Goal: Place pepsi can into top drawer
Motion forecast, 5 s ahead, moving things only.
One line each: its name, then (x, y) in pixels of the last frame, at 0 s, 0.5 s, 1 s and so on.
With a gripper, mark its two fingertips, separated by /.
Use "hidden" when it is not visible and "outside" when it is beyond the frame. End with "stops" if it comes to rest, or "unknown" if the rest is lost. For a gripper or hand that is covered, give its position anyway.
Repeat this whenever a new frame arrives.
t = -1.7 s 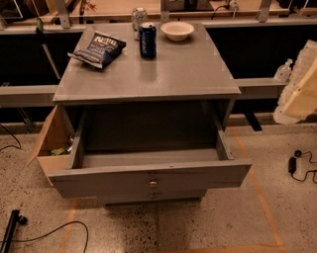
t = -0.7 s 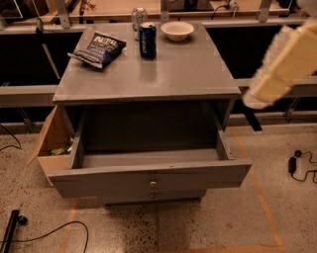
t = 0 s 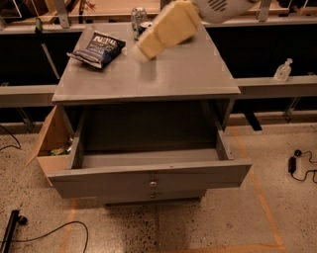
robot gripper with yellow fingers: (139, 58)/(136, 51) (132, 51)/(131, 45) (125, 44)/(126, 39) (135, 48)/(144, 37) (155, 59)/(185, 35) (160, 62)/(201, 31) (155, 61)/(195, 33) (147, 59)/(182, 34) (137, 51)/(163, 32) (127, 43)/(147, 30) (130, 33)/(146, 23)

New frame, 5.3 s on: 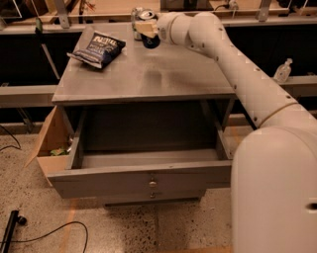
blue pepsi can: (149, 29) (178, 10) (196, 1) (178, 37) (162, 79) (157, 101) (154, 114) (155, 127) (157, 139) (158, 129) (152, 121)
robot gripper with yellow fingers: (135, 27)/(151, 17) (167, 7)/(183, 4) (182, 0)/(201, 0) (161, 27)/(180, 19) (143, 68)/(164, 56) (138, 94)/(160, 84) (138, 108)/(159, 99) (140, 123)/(161, 114) (144, 135)/(164, 126) (145, 126)/(165, 117) (142, 119)/(161, 109)

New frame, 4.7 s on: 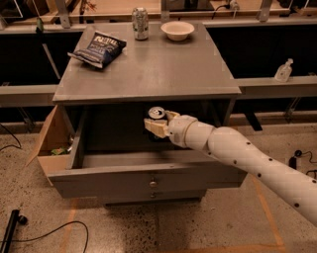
blue pepsi can: (157, 124) (150, 119) (147, 121) (147, 135) (147, 140) (147, 141) (147, 143) (147, 145) (149, 147) stops
robot gripper with yellow fingers: (145, 122)/(164, 112) (141, 118)/(160, 107) (139, 120)/(158, 107) (138, 135)/(154, 120) (137, 141)/(152, 125) (137, 143)/(151, 126) (136, 145)/(150, 126) (137, 147)/(155, 125) (141, 145)/(169, 118) (156, 121)/(176, 103) (171, 96)/(183, 87)

